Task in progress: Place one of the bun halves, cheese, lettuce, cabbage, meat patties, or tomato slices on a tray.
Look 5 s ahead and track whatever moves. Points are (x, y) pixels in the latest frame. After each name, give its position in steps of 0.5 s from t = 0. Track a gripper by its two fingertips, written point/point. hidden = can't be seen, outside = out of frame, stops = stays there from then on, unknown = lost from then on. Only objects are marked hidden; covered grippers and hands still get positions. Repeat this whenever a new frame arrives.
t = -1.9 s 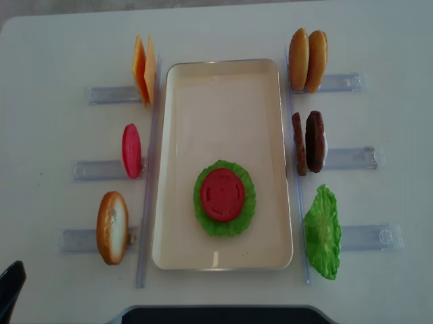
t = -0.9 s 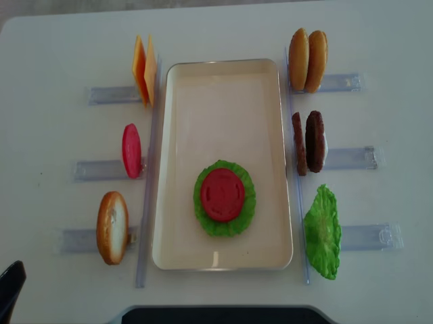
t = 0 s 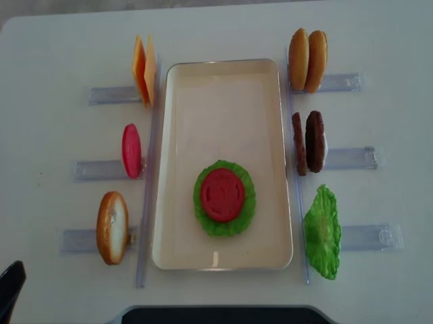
right black gripper: outside outside outside (411, 90)/(432, 90) (335, 126)/(383, 121) (288, 135)/(334, 128) (277, 132)/(321, 125) (278, 136)/(320, 129) (279, 141)/(319, 133) (278, 142)/(318, 134) (276, 145)/(316, 136)

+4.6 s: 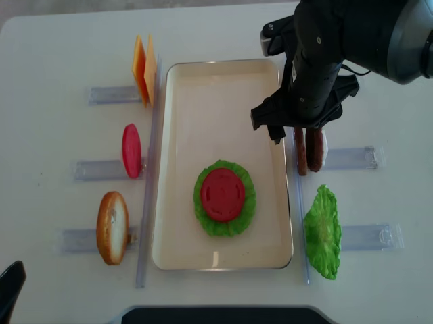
brown meat patty: (299, 144) (299, 144) (299, 144) (299, 144) (298, 144) (297, 145) (296, 146) (298, 146) (302, 144) (305, 144) (309, 144)
right black gripper: (277, 142)/(317, 134) (276, 146)/(315, 136) (273, 146)/(312, 136) (269, 148)/(308, 137) (270, 149)/(307, 137) (275, 148)/(306, 137) (280, 148)/(305, 138) (282, 150)/(304, 141) (295, 144)/(303, 140) (299, 142)/(307, 139) (304, 141)/(312, 138)

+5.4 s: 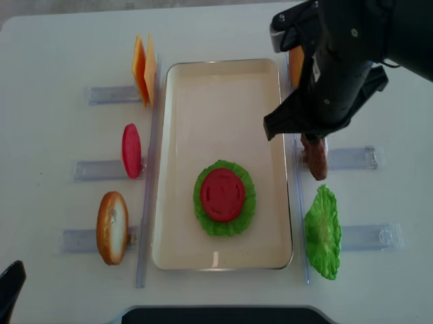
brown meat patty: (313, 144) (291, 156) (268, 167) (245, 165) (232, 171) (215, 176) (207, 181) (206, 190) (210, 189) (212, 180) (213, 184)
right black gripper: (308, 140)/(316, 138) (288, 147)/(296, 146) (269, 154)/(277, 154) (249, 152)/(257, 155) (236, 159)/(243, 162) (219, 166)/(226, 170) (211, 171)/(218, 175) (210, 179)/(217, 183) (214, 178)/(221, 182) (216, 170)/(223, 174) (218, 173)/(224, 177)

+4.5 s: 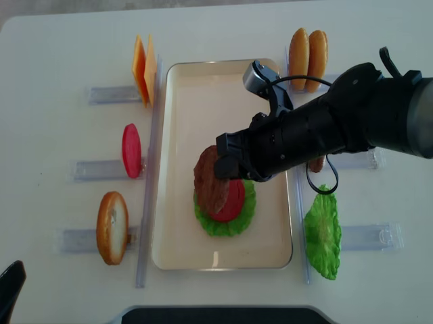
brown meat patty: (212, 180) (213, 184) (214, 188) (214, 190) (220, 194) (222, 196) stops
right black gripper: (216, 169)/(223, 173) (217, 173)/(224, 177) (219, 176)/(226, 180) (220, 178)/(227, 182) (212, 179)/(241, 186) (215, 171)/(253, 173) (236, 136)/(279, 126) (273, 61)/(322, 40) (336, 17)/(389, 7) outside outside

